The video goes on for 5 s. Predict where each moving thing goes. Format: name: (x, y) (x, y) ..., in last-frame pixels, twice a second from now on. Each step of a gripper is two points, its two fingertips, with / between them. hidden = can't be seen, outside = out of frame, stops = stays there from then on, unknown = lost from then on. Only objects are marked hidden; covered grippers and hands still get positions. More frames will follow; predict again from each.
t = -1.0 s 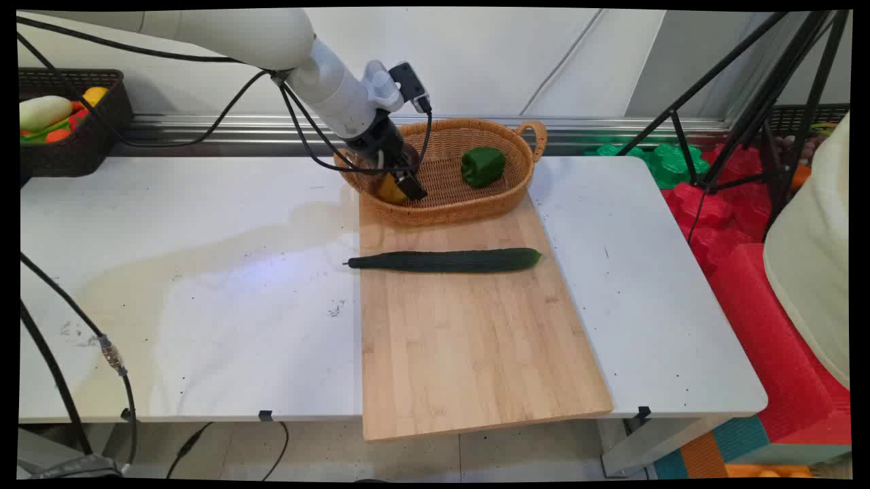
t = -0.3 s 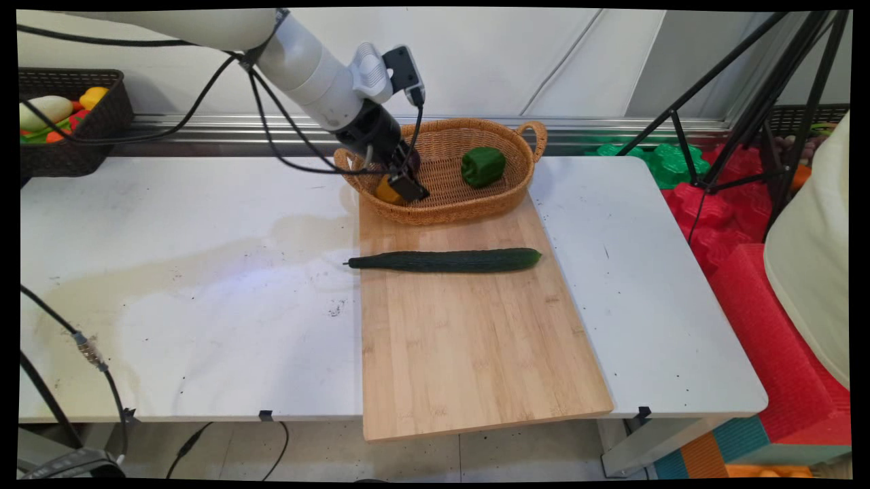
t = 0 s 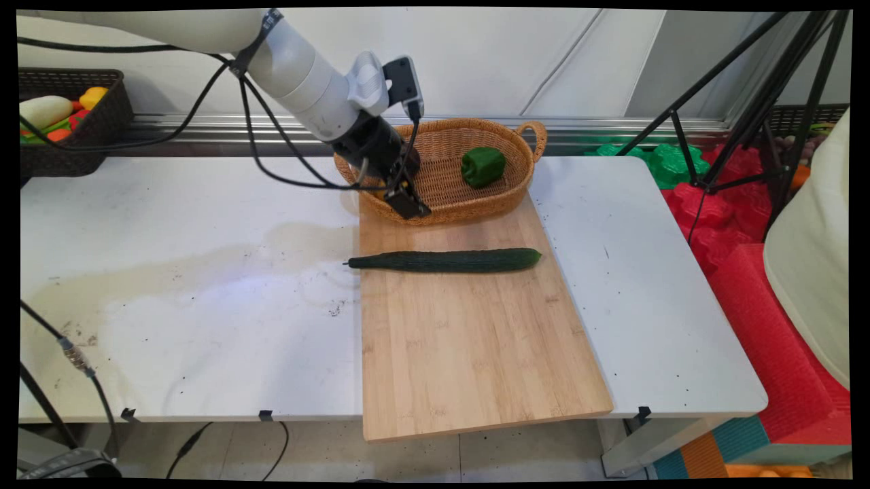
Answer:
long dark green cucumber: (447, 261) (447, 261) (447, 261) (447, 261) (447, 261) (450, 262) (455, 220) (449, 181) (439, 157) (435, 155) (434, 167)
black robot gripper: (423, 213)/(415, 168) (433, 243)/(429, 194) (440, 266)/(438, 218) (449, 279)/(446, 236) (455, 285)/(451, 246) (454, 273)/(453, 253) (461, 227)/(457, 211) (459, 182)/(452, 169) (456, 151)/(444, 141) (454, 144)/(440, 136) (461, 141)/(428, 138)

